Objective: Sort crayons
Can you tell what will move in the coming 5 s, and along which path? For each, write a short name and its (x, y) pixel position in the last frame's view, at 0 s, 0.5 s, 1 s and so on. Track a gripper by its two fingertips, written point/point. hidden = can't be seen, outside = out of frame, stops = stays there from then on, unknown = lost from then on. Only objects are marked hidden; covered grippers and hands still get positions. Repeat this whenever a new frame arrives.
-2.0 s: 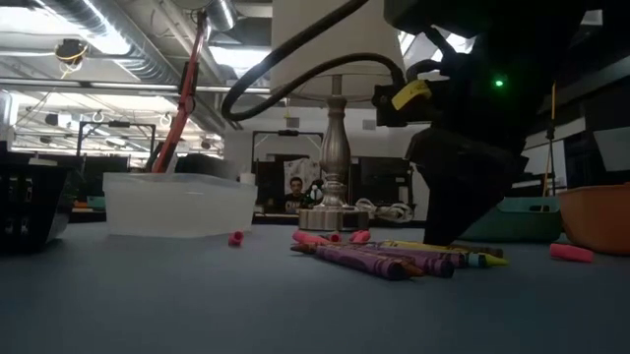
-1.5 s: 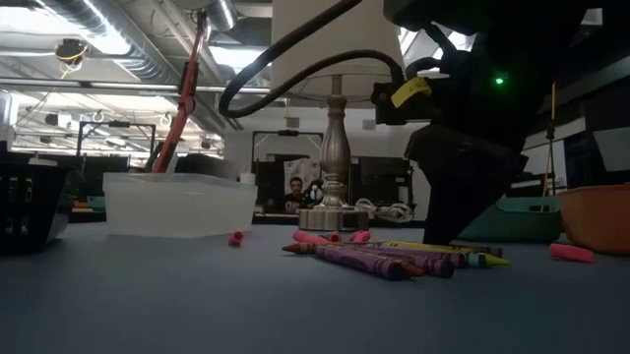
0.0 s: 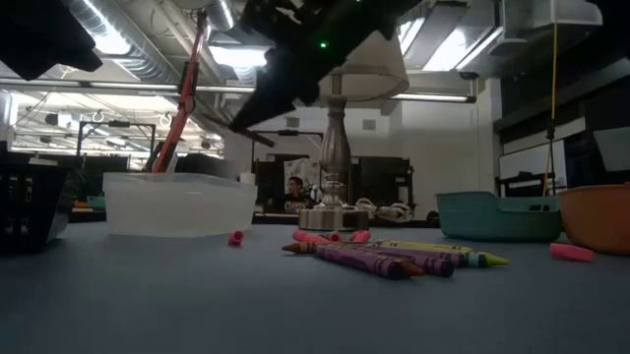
brown crayon: (248, 134) (214, 112) (193, 173) (184, 171) hidden hidden hidden hidden hidden hidden hidden
robot's left gripper: (97, 65)/(85, 47) (98, 65)/(86, 47) (108, 71)/(98, 55) (109, 71)/(98, 55) (109, 71)/(98, 55) (181, 83)/(180, 70) (270, 61)/(271, 48) (314, 51)/(317, 41) (326, 65)/(329, 56) (377, 68)/(382, 61) (353, 162)/(361, 159)
robot's right gripper: (236, 123)/(236, 123) (202, 95)/(203, 96) (191, 160)/(191, 160) (189, 159)/(190, 159) (188, 160)/(191, 157) (225, 115)/(226, 116) (306, 66)/(300, 70) (408, 42)/(397, 47) (468, 88)/(458, 91) (462, 100)/(454, 103) (466, 101)/(457, 104)

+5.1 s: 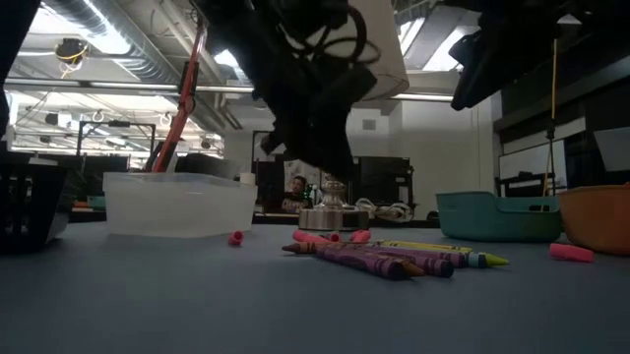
blue crayon: (333, 236) (333, 236) (333, 236) (333, 236) (346, 229) (397, 192) (428, 152) (445, 125) (447, 121) (461, 123) (482, 131)
robot's left gripper: (346, 177)/(354, 174) (333, 221)/(342, 221) (329, 238)/(339, 237) (331, 241)/(335, 241) (347, 233)/(348, 233) (414, 182)/(415, 182) (452, 129)/(452, 128) (457, 114)/(458, 113) (460, 107)/(461, 106) (459, 107)/(461, 105) (459, 106)/(469, 99)
robot's right gripper: (466, 101)/(457, 104) (466, 101)/(457, 104) (466, 101)/(457, 104) (466, 101)/(457, 104) (466, 101)/(457, 103) (465, 101)/(457, 103) (466, 100)/(457, 103) (473, 98)/(463, 102) (472, 99)/(465, 102) (470, 100)/(467, 101) (495, 105)/(492, 107)

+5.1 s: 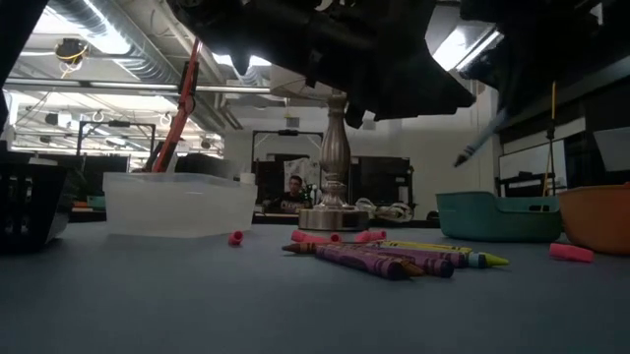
blue crayon: (487, 133) (600, 114) hidden hidden hidden hidden hidden hidden hidden hidden hidden
robot's left gripper: (462, 104)/(472, 96) (464, 101)/(475, 93) (464, 101)/(475, 92) (466, 100)/(477, 91) (430, 169)/(439, 165) (365, 229)/(372, 230) (349, 242)/(354, 244) (338, 248)/(342, 251) (340, 248)/(341, 249) (344, 245)/(344, 245) (347, 243)/(347, 243)
robot's right gripper: (512, 109)/(509, 110) outside outside outside outside outside outside outside outside outside outside

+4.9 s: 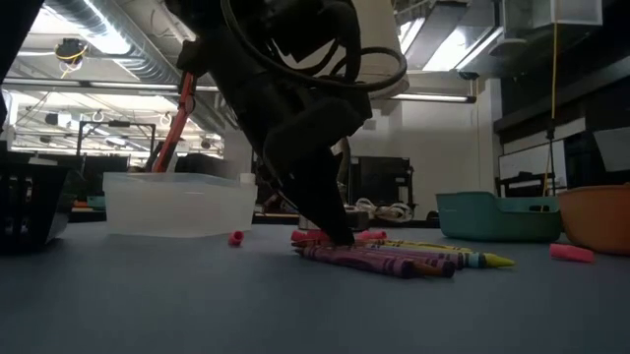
brown crayon: (342, 244) (345, 242) (345, 242) (344, 242) (344, 242) (344, 242) (344, 242) (349, 235) (350, 214) (343, 180) (335, 147)
pink eraser cap: (321, 237) (329, 238) (329, 238) (329, 238) (328, 238) (328, 238) (327, 237) (334, 231) (339, 211) (332, 177) (326, 144)
robot's left gripper: (345, 244)/(345, 244) (362, 231)/(362, 231) (410, 167)/(410, 167) (372, 203)/(374, 203) (366, 227)/(372, 228) (350, 247)/(355, 249) (345, 251)/(346, 251) (360, 244)/(360, 244) (378, 205)/(378, 204) (383, 177)/(383, 176) (384, 153)/(384, 152)
robot's right gripper: outside outside outside outside outside outside outside outside outside (553, 66)/(547, 73) (520, 90)/(512, 89)

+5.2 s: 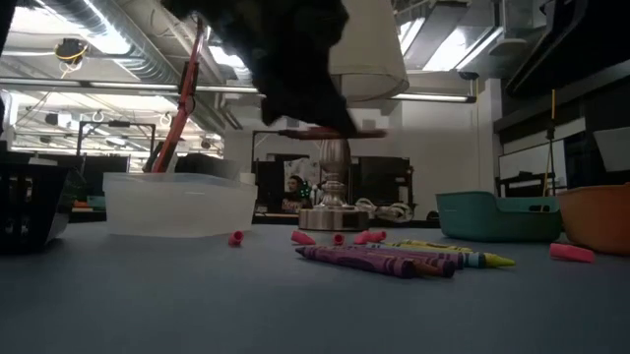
brown crayon: (332, 134) (267, 184) (250, 225) (249, 234) (256, 220) (246, 173) hidden hidden hidden hidden hidden
pink eraser cap: (323, 131) (253, 177) (235, 223) (237, 235) stops
robot's left gripper: (354, 132)/(354, 132) (272, 175)/(272, 175) (260, 240)/(260, 240) (265, 242)/(269, 244) (268, 242)/(269, 242) (278, 159)/(279, 159) (215, 164)/(215, 164) (213, 164)/(216, 166) (212, 151)/(214, 153) (190, 112)/(191, 110) (174, 39)/(171, 27)
robot's right gripper: (521, 89)/(513, 88) (521, 89)/(513, 88) (520, 87)/(512, 87) (520, 87)/(512, 87) (520, 87)/(512, 87) (504, 57)/(497, 65) (469, 26)/(469, 40) (422, 80)/(431, 93) (410, 129)/(422, 136) (403, 203)/(416, 203) (405, 227)/(418, 226)

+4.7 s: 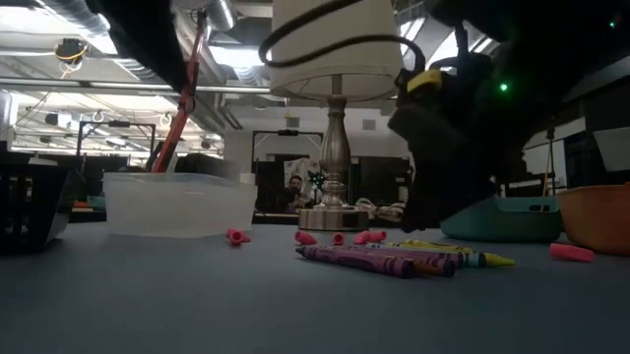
yellow crayon: (435, 247) (435, 247) (437, 247) (445, 247) (447, 247) (450, 244) (494, 138) (568, 123) (607, 152) (616, 169) hidden
robot's left gripper: (184, 92)/(184, 86) (164, 11)/outside (181, 12)/outside (192, 52)/(190, 42) (236, 77)/(235, 69) (262, 135)/(262, 131) (299, 122)/(302, 116) (324, 117)/(327, 111) (359, 93)/(361, 84) (366, 102)/(365, 94) (368, 213)/(364, 211)
robot's right gripper: (405, 223)/(418, 222) (410, 232)/(423, 231) (429, 249)/(440, 247) (436, 247)/(440, 246) (435, 244)/(436, 244) (440, 238)/(441, 238) (479, 137)/(480, 137) (575, 109)/(576, 110) (602, 146)/(603, 146) (619, 164)/(620, 163) (620, 167)/(625, 163)

